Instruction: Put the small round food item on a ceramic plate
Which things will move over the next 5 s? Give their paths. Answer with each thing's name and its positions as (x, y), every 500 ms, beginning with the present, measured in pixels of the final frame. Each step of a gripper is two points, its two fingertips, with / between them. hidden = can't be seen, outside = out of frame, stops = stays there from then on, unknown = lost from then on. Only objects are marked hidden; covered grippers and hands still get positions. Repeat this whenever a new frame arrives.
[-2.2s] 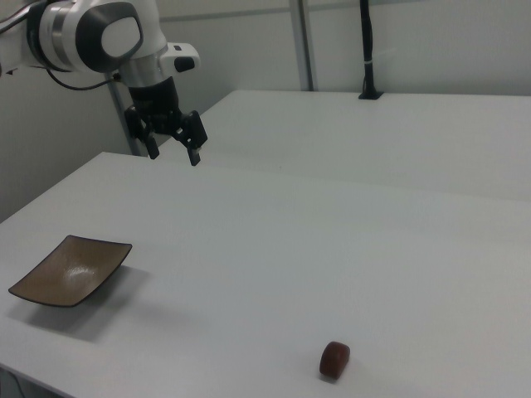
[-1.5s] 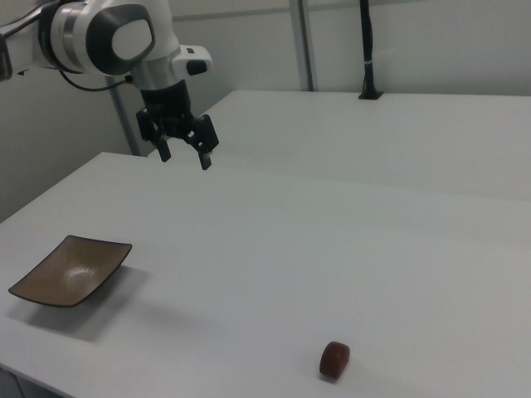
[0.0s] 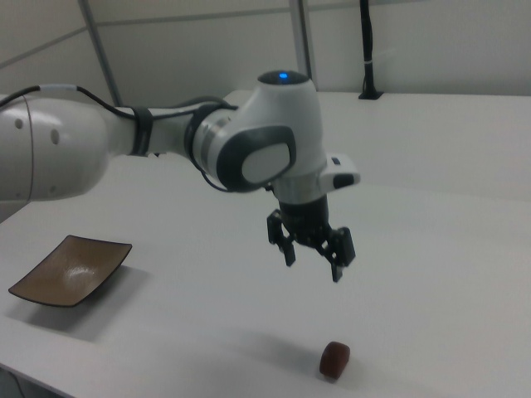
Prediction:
small dark red food item: (334, 361) (334, 361) (334, 361) (334, 361) (334, 360) (314, 324) (294, 288) (273, 252) (231, 222) (190, 193) (143, 209)
gripper: (338, 279)/(295, 265) (346, 316)/(302, 303) (350, 345)/(305, 334) (360, 371)/(315, 359) (360, 371)/(316, 359) (348, 371)/(333, 367) (332, 350)/(319, 346) (289, 260)/(275, 259) (242, 210)/(227, 210) (204, 200)/(190, 199) (132, 199)/(120, 197)

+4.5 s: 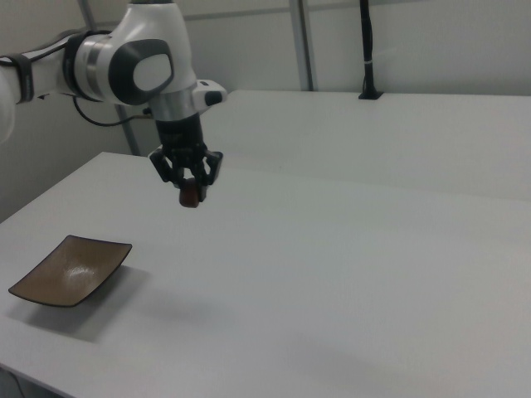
small dark red food item: (190, 193) (144, 209) (98, 225) (72, 240) (74, 254) (76, 268) (77, 275) stops
gripper: (204, 200)/(190, 199) (133, 199)/(121, 197) (89, 221)/(78, 218) (86, 251)/(75, 248) (81, 271)/(71, 268) (89, 279)/(70, 273) (96, 255)/(67, 246) (127, 201)/(101, 192) (170, 175)/(142, 165) (189, 174)/(154, 169) (188, 173)/(152, 170)

